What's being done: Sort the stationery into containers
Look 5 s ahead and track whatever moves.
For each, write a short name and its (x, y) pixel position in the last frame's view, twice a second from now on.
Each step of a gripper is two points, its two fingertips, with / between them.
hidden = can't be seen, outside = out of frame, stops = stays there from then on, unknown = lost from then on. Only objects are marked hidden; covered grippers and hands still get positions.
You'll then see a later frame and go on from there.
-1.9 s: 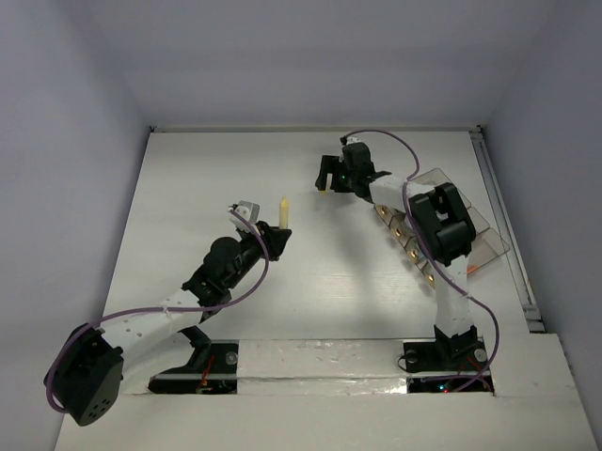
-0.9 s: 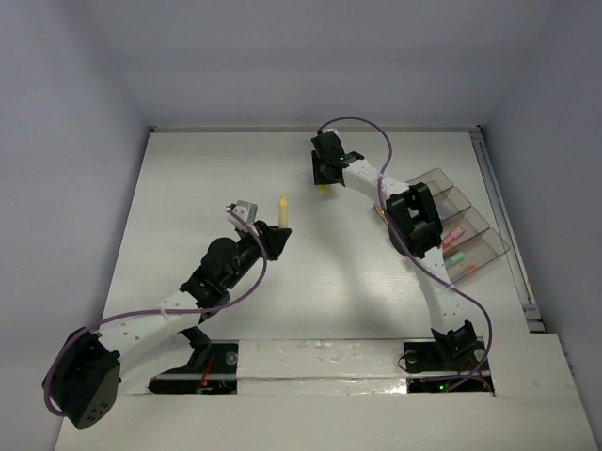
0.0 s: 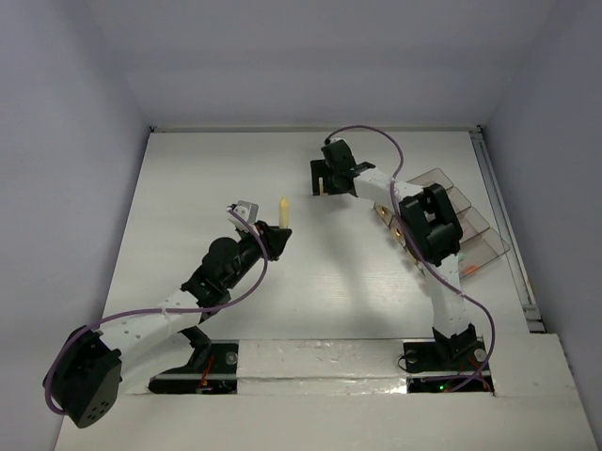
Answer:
yellow highlighter cap: (323, 190) hidden hidden hidden (323, 188) (325, 190) hidden (284, 195) (283, 198) hidden hidden
right gripper: (316, 195)/(326, 194) (309, 199)/(323, 199) (306, 191)/(318, 191) (311, 188)/(322, 187) (312, 186)/(322, 184) (319, 189)/(328, 188) (310, 163)/(318, 178) (276, 184)/(287, 199) (276, 188)/(287, 203) (275, 193)/(286, 209) (270, 192)/(279, 210)

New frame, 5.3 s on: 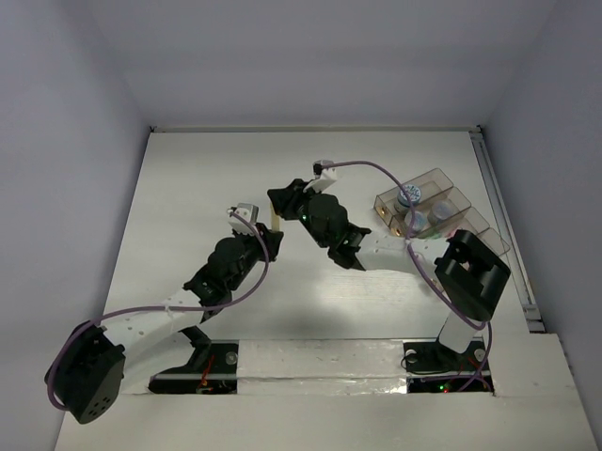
yellow highlighter: (275, 216) (273, 219) (272, 222) (272, 224) (273, 233) (271, 246) (270, 254) (272, 247) (274, 245) (286, 240) (361, 211)
yellow highlighter cap: hidden hidden (269, 208) hidden hidden hidden hidden hidden hidden (287, 227) (365, 200)
left gripper: (271, 229)/(283, 233) (269, 232)/(282, 236) (268, 235)/(281, 239) (268, 238)/(281, 241) (268, 245)/(280, 250) (266, 256)/(277, 264) (265, 263)/(274, 273) (268, 256)/(278, 265) (270, 255)/(279, 263) (267, 228)/(285, 234) (261, 232)/(283, 245)
right gripper: (267, 192)/(277, 210) (264, 195)/(275, 212) (263, 199)/(275, 212) (265, 202)/(276, 213) (266, 213)/(276, 225) (266, 228)/(276, 240) (266, 238)/(276, 249) (267, 230)/(277, 243) (270, 228)/(280, 241) (280, 218)/(289, 232) (366, 184)/(368, 200)

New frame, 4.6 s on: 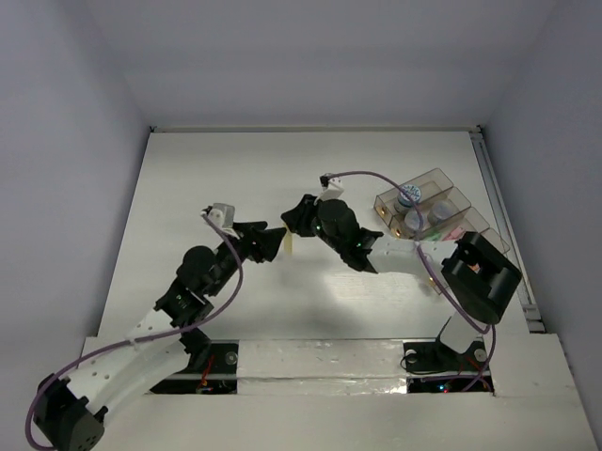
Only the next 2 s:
yellow highlighter: (288, 240) (372, 207) (450, 260) (452, 266) (453, 269)
yellow highlighter cap: (287, 227) (377, 196) (461, 254) (463, 260) (464, 263)
left gripper: (267, 224)/(286, 229) (260, 233)/(282, 247) (255, 242)/(276, 257) stops
right gripper: (281, 216)/(291, 230) (379, 179)/(380, 195) (464, 241)/(466, 251) (460, 226)/(468, 239) (458, 218)/(469, 231)

